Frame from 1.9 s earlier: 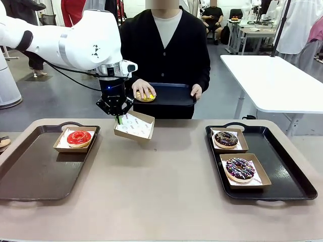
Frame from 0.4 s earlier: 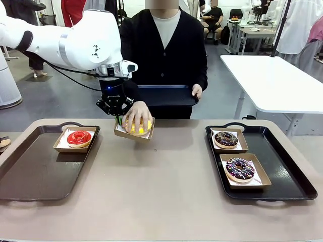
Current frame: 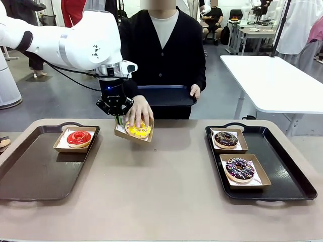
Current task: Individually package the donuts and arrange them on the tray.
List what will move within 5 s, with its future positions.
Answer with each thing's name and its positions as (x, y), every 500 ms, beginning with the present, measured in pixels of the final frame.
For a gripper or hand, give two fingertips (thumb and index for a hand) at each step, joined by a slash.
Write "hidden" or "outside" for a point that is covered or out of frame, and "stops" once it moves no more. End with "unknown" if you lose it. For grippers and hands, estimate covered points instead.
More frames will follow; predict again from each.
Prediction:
yellow frosted donut: (138, 129) (138, 128) (136, 128) (94, 134) (50, 144) (48, 147) (47, 146) (47, 150) (46, 166) (46, 169) (46, 170)
paper-lined cardboard box: (134, 128) (134, 127) (133, 127) (88, 133) (44, 143) (41, 146) (40, 145) (40, 149) (39, 165) (39, 169) (39, 171)
small black serving tray: (160, 96) (156, 98) (151, 97) (150, 97) (153, 96) (177, 91) (201, 84) (218, 79) (232, 77) (253, 79) (264, 83)
human hand on the left: (153, 120)/(147, 127) (124, 89)/(120, 98) (116, 91)/(113, 99) (115, 94)/(113, 100) (118, 93)/(116, 99) (143, 91)/(144, 97) (175, 87)/(177, 92) (202, 84)/(204, 89) (230, 84)/(231, 88) (258, 88)/(258, 91) (271, 93)/(272, 97)
human hand on the right: (191, 95)/(196, 100) (188, 97)/(192, 101) (183, 97)/(188, 100) (183, 97)/(188, 100) (187, 94)/(191, 99) (205, 84)/(210, 88) (216, 74)/(221, 77) (223, 68)/(229, 68) (225, 66)/(231, 65) (236, 68)/(242, 67) (247, 73)/(252, 70)
robot's left gripper: (119, 123)/(119, 123) (120, 123)/(119, 123) (117, 122)/(116, 122) (71, 129)/(71, 129) (27, 141)/(27, 141) (24, 143)/(24, 143) (22, 143)/(22, 143) (22, 145)/(21, 145) (22, 163)/(22, 163) (23, 168)/(22, 168) (29, 168)/(18, 169)

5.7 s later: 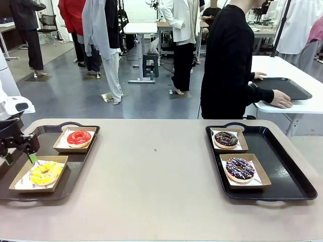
robot's left gripper: (33, 162)/(12, 163) (27, 152)/outside (25, 146)/outside (26, 147)/outside (25, 147)/outside (1, 110)/outside outside outside outside stops

